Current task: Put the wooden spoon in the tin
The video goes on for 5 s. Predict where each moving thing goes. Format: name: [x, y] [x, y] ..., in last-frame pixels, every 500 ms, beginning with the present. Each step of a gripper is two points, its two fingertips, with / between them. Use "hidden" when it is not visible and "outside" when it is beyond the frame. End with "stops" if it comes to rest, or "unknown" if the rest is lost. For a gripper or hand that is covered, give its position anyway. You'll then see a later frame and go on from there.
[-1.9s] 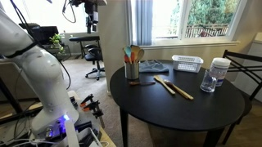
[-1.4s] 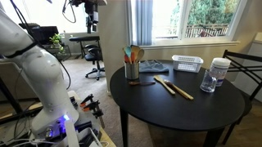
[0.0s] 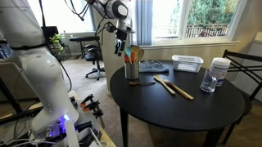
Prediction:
gripper: [119, 56]/[116, 54] [122, 58]/[120, 56] [122, 58]/[120, 56] [125, 66]/[125, 63] [126, 71]/[127, 68] [133, 76]/[133, 72] [135, 79]/[137, 74] [137, 80]/[138, 75] [138, 85]/[138, 79] [144, 87]/[143, 81] [144, 87]/[143, 81]

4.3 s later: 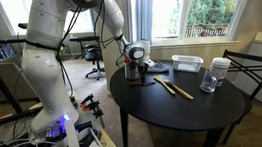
dark wooden spoon: [141, 83] [141, 83] [141, 83] [141, 83] [141, 82] [142, 81] [141, 78] [139, 70] [132, 66] [125, 61] [123, 57]
gripper: [142, 86]/[141, 81] [144, 87]/[143, 81] [144, 86]/[143, 81] [142, 86]/[140, 80] [141, 84]/[140, 81] [142, 83]/[142, 83] [142, 79]/[142, 78] [140, 71]/[140, 70] [132, 68]/[132, 67] [124, 63]/[124, 63] [123, 58]/[123, 57]

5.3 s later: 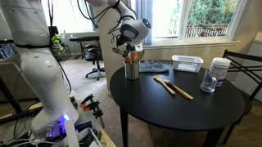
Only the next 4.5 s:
dark wooden spoon: [124, 56] [125, 56] [127, 59] [129, 61] [129, 62] [130, 63] [130, 65] stops
gripper: [123, 57]/[123, 56] [124, 56]/[124, 56] [127, 56]/[127, 55] [129, 56]/[129, 55] [130, 57]/[131, 56] [131, 58]/[132, 57] [130, 60]/[135, 56] [128, 60]/[135, 54] [126, 59]/[133, 53] [126, 59]/[133, 53]

